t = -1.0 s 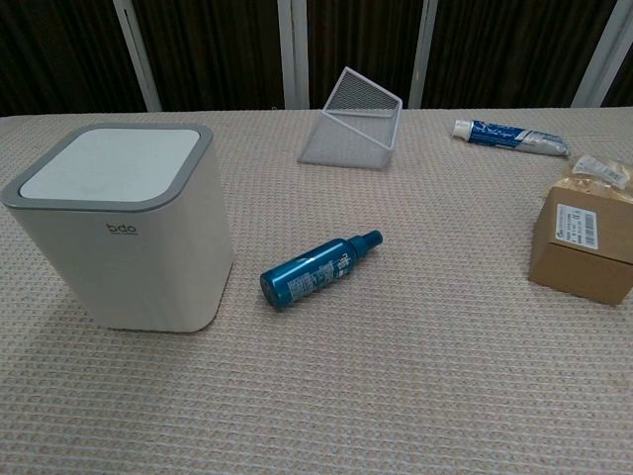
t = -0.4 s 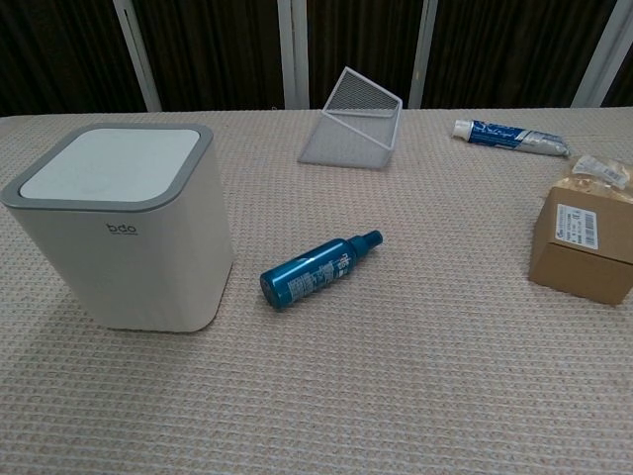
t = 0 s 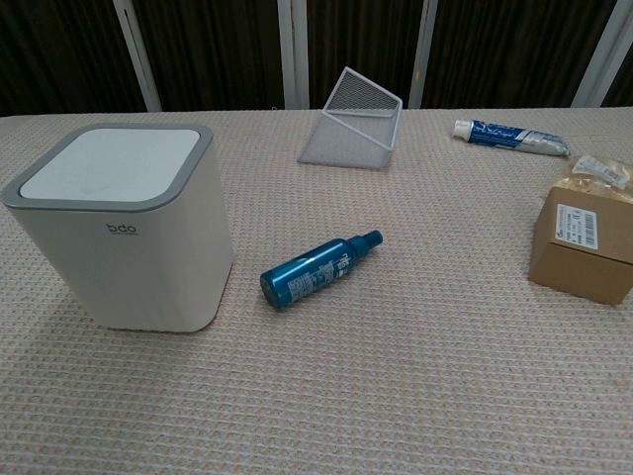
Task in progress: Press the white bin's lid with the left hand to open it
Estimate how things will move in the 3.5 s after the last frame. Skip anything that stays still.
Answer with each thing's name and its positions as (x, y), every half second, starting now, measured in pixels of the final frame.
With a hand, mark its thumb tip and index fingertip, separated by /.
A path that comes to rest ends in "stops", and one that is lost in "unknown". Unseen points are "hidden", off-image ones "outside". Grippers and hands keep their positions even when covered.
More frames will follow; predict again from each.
white bin lid: (112, 164) (112, 164) (112, 164) (112, 164) (112, 166) (104, 158) (108, 102) (127, 97)
left hand: outside outside (0, 163)/(41, 126) (18, 181)/(88, 154) (35, 198)/(113, 175) (32, 181)/(97, 162) (0, 104)/(46, 63) outside

